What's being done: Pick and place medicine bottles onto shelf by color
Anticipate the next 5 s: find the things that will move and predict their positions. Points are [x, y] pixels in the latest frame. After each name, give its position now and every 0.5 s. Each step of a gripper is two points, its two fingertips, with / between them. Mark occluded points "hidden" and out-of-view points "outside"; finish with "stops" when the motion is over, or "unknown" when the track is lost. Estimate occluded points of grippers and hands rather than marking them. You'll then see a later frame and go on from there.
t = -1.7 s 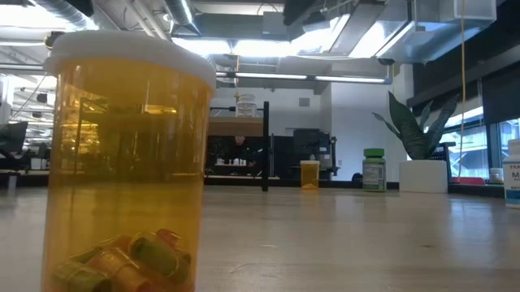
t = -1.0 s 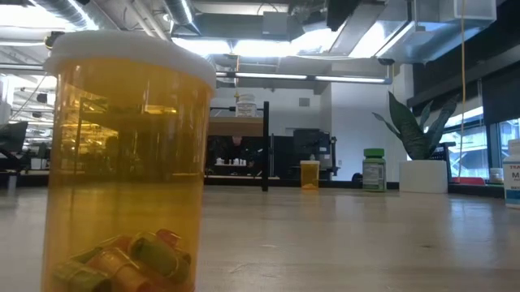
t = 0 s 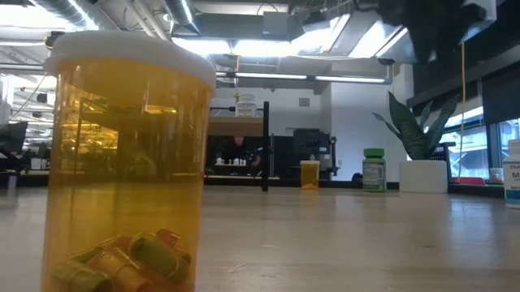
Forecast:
white melatonin bottle with blue label: [518, 174] [518, 174] [518, 174] [518, 174] [518, 174] [518, 174] [518, 174] [518, 174] [517, 174] [479, 155] [419, 147]
robot's right gripper: [423, 67]/[441, 70] [497, 117]/[514, 110] [516, 130]/outside outside outside outside outside [516, 158]/outside [517, 157]/outside [479, 143]/[493, 145] [401, 107]/[412, 114]

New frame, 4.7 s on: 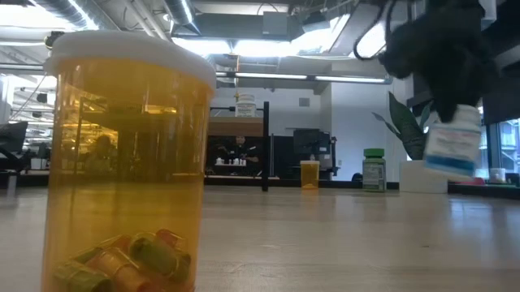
white melatonin bottle with blue label: [454, 142] [396, 150] [338, 159] [292, 166] [296, 167] stops
robot's left gripper: outside outside outside outside outside outside outside outside [211, 27]/[208, 10] [239, 68]/[244, 59] [275, 107]/[286, 103]
robot's right gripper: [446, 123]/[459, 128] [359, 98]/[369, 107] [288, 119]/[296, 126] [290, 146]/[297, 149] [291, 144]/[299, 151] [273, 112]/[282, 123] [291, 64]/[295, 67] outside outside outside outside

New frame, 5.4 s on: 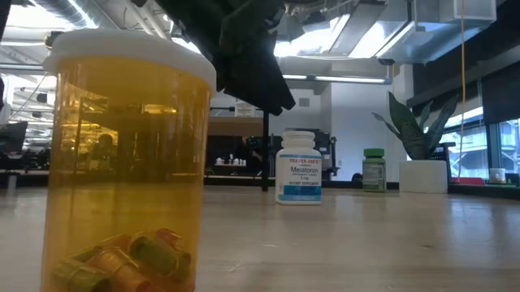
white melatonin bottle with blue label: [298, 169] [298, 169] [298, 169] [298, 169] [294, 169] [294, 169] [294, 169] [292, 163] [280, 132] [227, 62] [209, 39]
robot's left gripper: [283, 112]/[294, 106] [283, 113]/[295, 105] [284, 114]/[294, 106] [285, 133]/[302, 127] [288, 145]/[305, 141] [288, 144]/[305, 141] [289, 157]/[307, 157] [293, 157]/[304, 156] [281, 119]/[288, 114] [230, 48]/[233, 36] [206, 40]/[211, 33]

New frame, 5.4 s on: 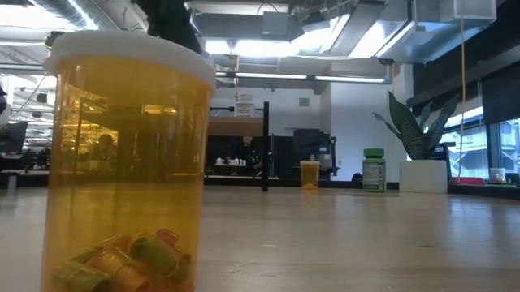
robot's left gripper: [197, 55]/[202, 53] [183, 75]/[186, 72] [187, 75]/[189, 73] [184, 97]/[186, 96] [185, 97]/[187, 97] [185, 97]/[187, 96] [185, 97]/[187, 96] [185, 97]/[187, 96] [185, 97]/[187, 96] [185, 97]/[187, 96] [190, 103]/[192, 103]

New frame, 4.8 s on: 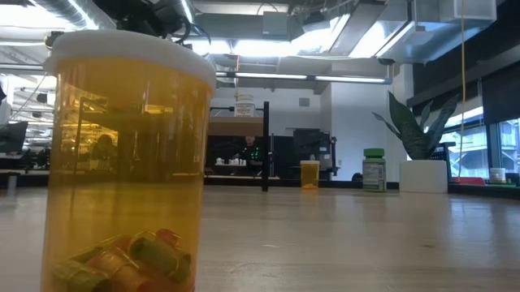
robot's left gripper: [188, 102]/[191, 101] [190, 103]/[193, 103] [189, 102]/[193, 102] [188, 87]/[191, 87] [182, 71]/[183, 70] [169, 48]/[162, 41] [156, 25]/[139, 12] [132, 22]/[108, 2] outside [120, 3]/outside outside

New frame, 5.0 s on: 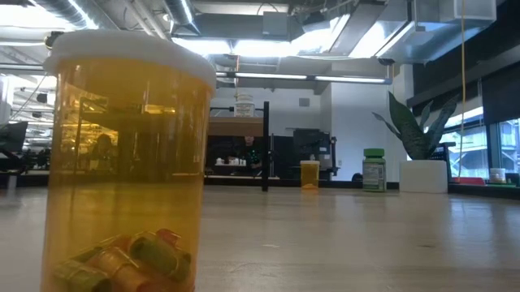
robot's left gripper: outside outside outside outside outside [177, 18]/outside [195, 61]/outside [192, 55]/outside [209, 63]/outside [209, 90]/outside [211, 129]/[44, 37]

